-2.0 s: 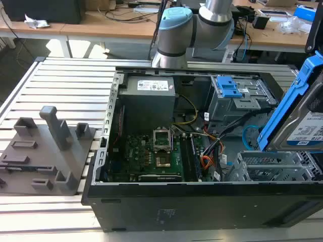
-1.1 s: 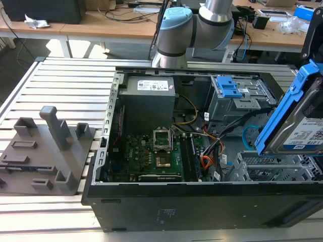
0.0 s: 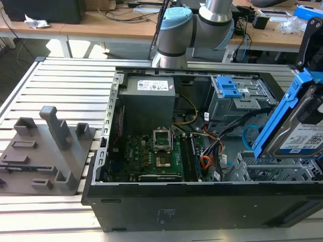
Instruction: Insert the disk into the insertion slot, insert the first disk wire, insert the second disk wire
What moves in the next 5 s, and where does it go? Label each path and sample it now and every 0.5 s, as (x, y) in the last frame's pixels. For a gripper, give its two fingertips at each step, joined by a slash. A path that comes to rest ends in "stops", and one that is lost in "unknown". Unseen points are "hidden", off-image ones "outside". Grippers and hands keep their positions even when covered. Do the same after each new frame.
hard drive in blue caddy: (313, 119) (309, 122) (306, 124) (304, 125) (301, 126) (299, 127) (296, 129) (294, 131) (292, 134) (290, 136) (288, 139)
gripper: (295, 104)/(305, 118) (292, 109)/(301, 123) (288, 110)/(298, 124) (285, 111)/(294, 124) (283, 112)/(291, 126) (281, 114)/(289, 127) (279, 117)/(287, 129) (277, 119)/(285, 132) (276, 121)/(284, 133) (275, 122)/(282, 135) (273, 126)/(280, 138)

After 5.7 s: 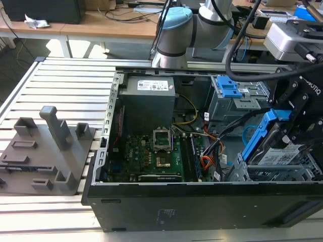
hard drive in blue caddy: (285, 143) (283, 145) (282, 148) (280, 150) (275, 155) (271, 161) (266, 166) (261, 171) stops
gripper: (268, 132)/(275, 145) (266, 134)/(273, 147) (266, 135)/(273, 147) (266, 134)/(273, 147) (266, 133)/(273, 148) (268, 139)/(270, 143) (269, 141)/(269, 141) (269, 141)/(269, 141) (269, 141)/(269, 141) (277, 141)/(277, 141) (287, 140)/(287, 140)

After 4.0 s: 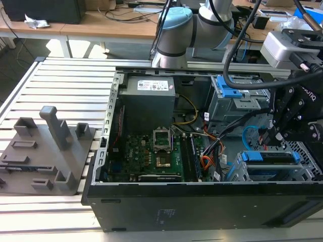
gripper: (269, 141)/(269, 141) (277, 141)/(277, 141) (287, 140)/(287, 140) (295, 139)/(296, 139) (294, 133)/(294, 133) (293, 130)/(293, 130) (293, 130)/(293, 130) (292, 127)/(295, 133) (290, 126)/(296, 134) (288, 122)/(293, 130) (284, 124)/(289, 132)

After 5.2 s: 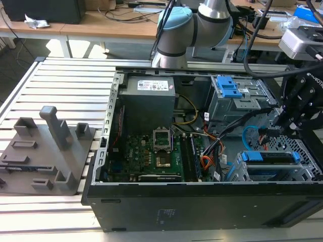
black power connector with colored wires: (272, 134) (272, 134) (272, 134) (271, 134) (271, 133) (270, 133) (274, 134) (276, 137) (278, 140) (281, 145) (283, 149)
gripper: (278, 123)/(283, 131) (273, 122)/(277, 130) (269, 126)/(273, 134) (269, 127)/(273, 135) (270, 130)/(272, 132) (270, 130)/(272, 133) (274, 131)/(276, 134) (276, 133)/(278, 136) (278, 137)/(280, 140) (281, 142)/(283, 145) (282, 144)/(284, 148)

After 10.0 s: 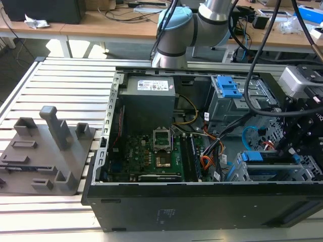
gripper: (280, 148)/(283, 155) (283, 143)/(287, 150) (284, 142)/(288, 149) (285, 142)/(289, 148) (287, 145)/(287, 145) (286, 145)/(286, 145) (280, 145)/(280, 145) (274, 145)/(274, 145) stops

